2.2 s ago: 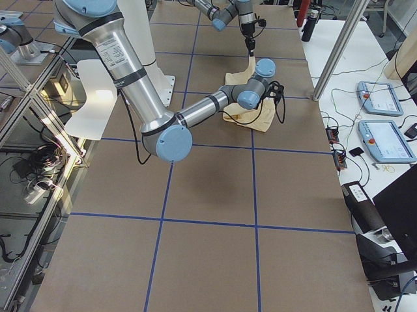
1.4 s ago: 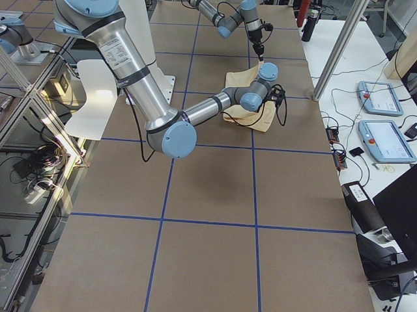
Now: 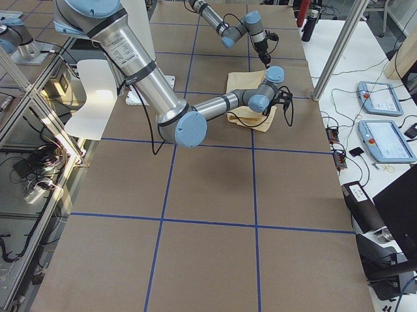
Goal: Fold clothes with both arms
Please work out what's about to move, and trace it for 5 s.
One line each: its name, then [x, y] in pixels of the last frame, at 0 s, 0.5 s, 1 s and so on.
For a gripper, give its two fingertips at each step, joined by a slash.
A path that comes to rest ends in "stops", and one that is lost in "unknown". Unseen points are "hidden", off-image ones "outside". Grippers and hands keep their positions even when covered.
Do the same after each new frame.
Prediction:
robot's left gripper: [268, 70]/[268, 70] [268, 69]/[268, 69] [268, 70]/[268, 70] [268, 70]/[268, 70] [266, 67]/[270, 69] [261, 60]/[266, 62] [258, 54]/[263, 56] stops
robot's right gripper: [266, 114]/[266, 114] [267, 116]/[267, 116] [268, 115]/[268, 115] [267, 113]/[267, 113] [270, 108]/[267, 116] [264, 101]/[260, 114] [241, 103]/[236, 116] [233, 107]/[228, 120] [232, 108]/[228, 120] [232, 111]/[229, 119] [230, 115]/[230, 116]

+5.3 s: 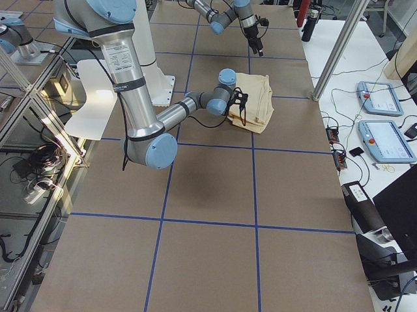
pale yellow shirt: [248, 101] [238, 100] [225, 98] [217, 97] stops
robot's left gripper: [256, 54]/[261, 57] [256, 54]/[261, 57] [255, 54]/[260, 56] [254, 53]/[259, 55] [252, 54]/[257, 56] [238, 63]/[243, 65] [231, 69]/[235, 72] [231, 71]/[236, 75] [230, 72]/[235, 76] [231, 73]/[235, 76] [232, 76]/[234, 77]
robot's right gripper: [227, 113]/[227, 114] [211, 105]/[211, 106] [192, 92]/[192, 92] [184, 83]/[181, 88] [195, 77]/[189, 89] [222, 79]/[215, 92] [235, 83]/[228, 97] [236, 83]/[229, 97] stops

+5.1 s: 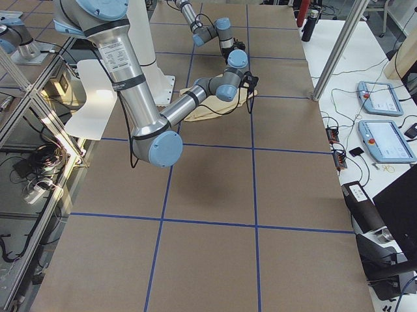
pale yellow shirt: [217, 97] [222, 96] [226, 94] [232, 92] [236, 91] stops
robot's left gripper: [233, 76]/[233, 76] [235, 75]/[235, 75] [248, 75]/[248, 75] [261, 75]/[261, 75] [264, 72]/[266, 74] [257, 61]/[261, 64] [248, 51]/[250, 54] stops
robot's right gripper: [238, 85]/[231, 99] [239, 86]/[231, 100] [240, 87]/[232, 101] [240, 87]/[232, 101] [238, 88]/[232, 102] [231, 89]/[228, 103] [221, 91]/[223, 102] [215, 93]/[218, 101] [212, 94]/[217, 102] [210, 96]/[215, 103] [209, 98]/[214, 105]

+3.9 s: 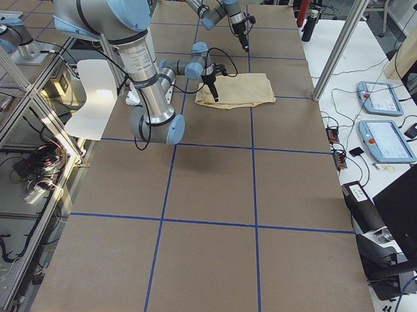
robot's right gripper: [213, 94]/[217, 102] [211, 96]/[215, 103] [209, 97]/[214, 104] [212, 100]/[216, 107] [215, 107]/[220, 114] [219, 99]/[224, 107] [226, 90]/[232, 99] [227, 92]/[231, 99] [224, 96]/[227, 101] [223, 97]/[225, 101] [224, 98]/[224, 98]

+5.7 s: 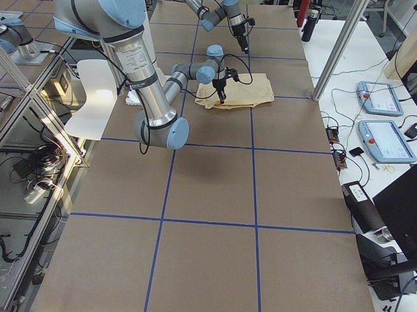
robot's left gripper: [244, 52]/[247, 54] [244, 52]/[247, 55] [244, 52]/[247, 55] [244, 52]/[247, 55] [244, 53]/[247, 55] [244, 53]/[247, 55] [244, 53]/[247, 55] [244, 53]/[247, 55] [245, 53]/[247, 56] [244, 54]/[247, 56] [236, 57]/[240, 58]
robot's right gripper: [222, 103]/[222, 103] [220, 106]/[221, 108] [223, 100]/[226, 108] [241, 95]/[244, 104] [248, 100]/[253, 108] [248, 103]/[253, 111] [247, 105]/[252, 113] [249, 106]/[254, 114] [252, 110]/[258, 118] [254, 108]/[260, 117] [245, 95]/[248, 107]

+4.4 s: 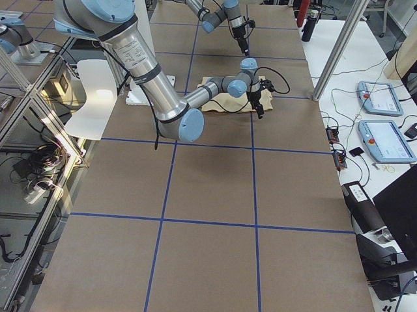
robot's left gripper: [244, 54]/[247, 56] [238, 57]/[242, 57] [218, 66]/[224, 66] [209, 73]/[216, 73] [202, 77]/[209, 78] [199, 79]/[206, 81] [200, 80]/[206, 82] [201, 81]/[206, 83] [203, 82]/[206, 83] stops
robot's right gripper: [254, 110]/[260, 118] [247, 97]/[251, 108] [234, 85]/[233, 98] [231, 81]/[230, 95] [231, 81]/[230, 95] [231, 81]/[230, 95] [231, 81]/[230, 95] [231, 82]/[230, 95] [231, 82]/[229, 95] [224, 83]/[221, 96] [216, 87]/[210, 98]

